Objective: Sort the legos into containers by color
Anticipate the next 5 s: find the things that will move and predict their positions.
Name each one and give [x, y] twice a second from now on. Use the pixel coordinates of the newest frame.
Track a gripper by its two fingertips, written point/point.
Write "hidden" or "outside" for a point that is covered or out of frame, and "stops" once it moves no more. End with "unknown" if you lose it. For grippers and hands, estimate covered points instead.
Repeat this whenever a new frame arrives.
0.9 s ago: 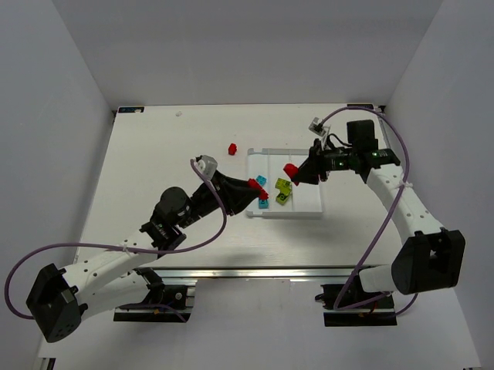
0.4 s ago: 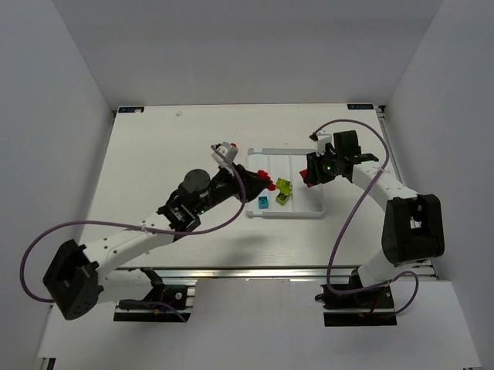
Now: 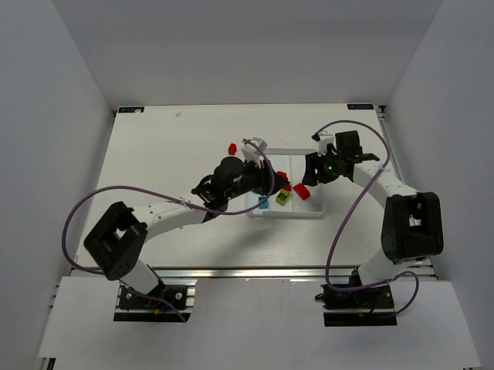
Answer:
red curved lego brick: [284, 181] [305, 179] [312, 187] [316, 190] stops
small red lego brick: [232, 149] [232, 149] [232, 149] [232, 149] [232, 149] [231, 150] [238, 152] [266, 161] [299, 177] [305, 178] [305, 176]
robot's left gripper: [280, 178]/[287, 181] [301, 176]/[308, 178] [301, 173]/[317, 176] [238, 140]/[253, 136] [222, 140]/[242, 138] [225, 147]/[236, 147] [227, 149]/[233, 149] [271, 145]/[275, 146] [306, 173]/[311, 175] [298, 161]/[298, 161] [197, 168]/[222, 171]
robot's right gripper: [304, 181]/[315, 178] [347, 164]/[347, 164] [340, 170]/[345, 169] [339, 171]/[339, 171] [339, 172]/[339, 172] [339, 172]/[339, 172] [339, 172]/[339, 172] [339, 173]/[339, 173] [340, 173]/[340, 173] [337, 175]/[346, 171] [339, 173]/[355, 172]

